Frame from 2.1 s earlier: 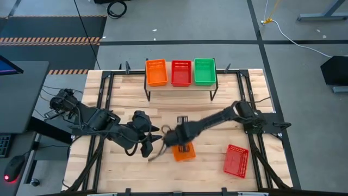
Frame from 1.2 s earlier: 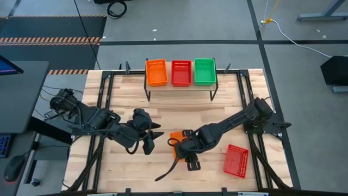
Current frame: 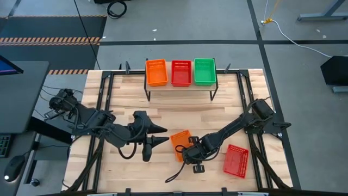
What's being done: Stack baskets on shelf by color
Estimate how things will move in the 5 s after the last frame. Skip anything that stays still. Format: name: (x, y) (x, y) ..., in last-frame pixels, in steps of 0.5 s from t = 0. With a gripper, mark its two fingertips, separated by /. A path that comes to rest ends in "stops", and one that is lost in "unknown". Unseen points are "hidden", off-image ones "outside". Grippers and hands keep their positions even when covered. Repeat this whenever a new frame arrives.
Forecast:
orange plastic basket: (183, 145) (174, 133) (167, 113) (163, 89) (159, 65) (158, 63) (158, 66) (158, 69) (157, 69) (156, 73) (156, 73)
robot's left gripper: (167, 131)/(169, 139) (166, 134)/(168, 142) (154, 130)/(153, 140) (140, 108)/(141, 118) (151, 103)/(150, 113) (157, 85)/(157, 94) (158, 79)/(158, 87) (158, 79)/(159, 87) (158, 80)/(159, 88) (158, 82)/(159, 90) (158, 84)/(158, 92)
robot's right gripper: (191, 160)/(190, 156) (182, 152)/(182, 152) (162, 120)/(162, 120) (160, 89)/(160, 89) (160, 77)/(160, 76) (160, 73)/(160, 73) (161, 78)/(161, 78) (161, 79)/(161, 77) (162, 76)/(162, 73) (158, 85)/(158, 83) (155, 78)/(155, 74)

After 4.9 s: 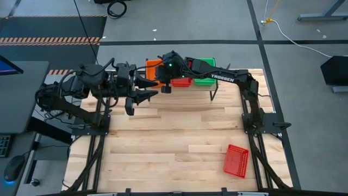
robot's left gripper: (158, 84)/(158, 92) (154, 89)/(156, 96) (151, 87)/(153, 94) (157, 85)/(158, 92) (159, 81)/(159, 88) (159, 85)/(159, 91) (156, 86)/(157, 92) (162, 73)/(163, 80) (157, 72)/(157, 78) (157, 77)/(157, 83) (157, 78)/(157, 84)
robot's right gripper: (155, 78)/(155, 74) (170, 88)/(171, 84) (190, 103)/(192, 98) (200, 115)/(202, 111) (207, 135)/(210, 130) (216, 148)/(219, 144) (227, 161)/(230, 157) (234, 171)/(238, 165) (227, 192)/(234, 186) (234, 191)/(241, 185) (232, 185)/(239, 179)

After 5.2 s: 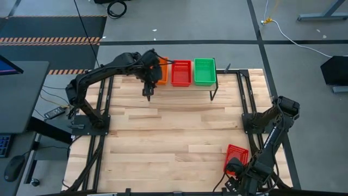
red plastic basket: (236, 161) (236, 161) (236, 161) (236, 161) (236, 161) (236, 161) (236, 161) (232, 154) (213, 119) (192, 80) (182, 68)
robot's left gripper: (157, 82)/(157, 88) (156, 77)/(156, 83) (157, 76)/(157, 82) (156, 84)/(155, 90) (157, 83)/(157, 89) (158, 75)/(158, 82) (167, 78)/(167, 85) (168, 84)/(168, 93) (171, 89)/(172, 97) (174, 86)/(175, 94) (173, 83)/(176, 92)
robot's right gripper: (233, 185)/(239, 178) (231, 186)/(238, 180) (231, 186)/(238, 180) (230, 185)/(236, 179) (229, 185)/(236, 179) (230, 177)/(236, 170) (231, 181)/(235, 173) (232, 175)/(232, 174) (212, 137)/(212, 136) (192, 97)/(192, 96) (184, 84)/(184, 84)

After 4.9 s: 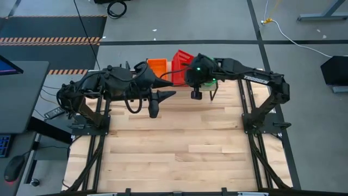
robot's right gripper: (186, 84)/(186, 84) (183, 84)/(183, 84) (184, 82)/(184, 82) (183, 81)/(183, 78) (184, 82)/(184, 78) (185, 81)/(184, 77) (184, 81)/(184, 78) (185, 82)/(183, 75) (187, 77)/(185, 71) (185, 79)/(184, 77) (183, 80)/(182, 78)

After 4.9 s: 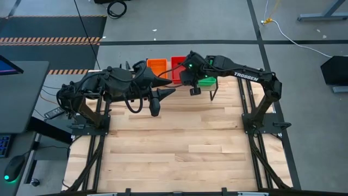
robot's right gripper: (183, 81)/(183, 79) (183, 84)/(183, 79) (182, 83)/(182, 75) (181, 89)/(181, 82) (181, 91)/(181, 83) (185, 88)/(185, 86) (184, 86)/(184, 85) (184, 85)/(184, 84) (183, 86)/(183, 84) (182, 84)/(182, 81) (181, 86)/(181, 81)

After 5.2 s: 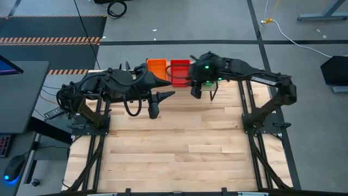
robot's left gripper: (172, 83)/(175, 92) (174, 82)/(174, 82) (169, 87)/(169, 87) (151, 97)/(151, 97) (142, 102)/(142, 102) (140, 109)/(140, 109) (141, 115)/(141, 115) stops
robot's right gripper: (183, 84)/(184, 80) (198, 84)/(199, 82) (213, 87)/(213, 87) (225, 90)/(225, 90) (224, 95)/(224, 95) (218, 99)/(218, 99) (215, 103)/(215, 103) stops

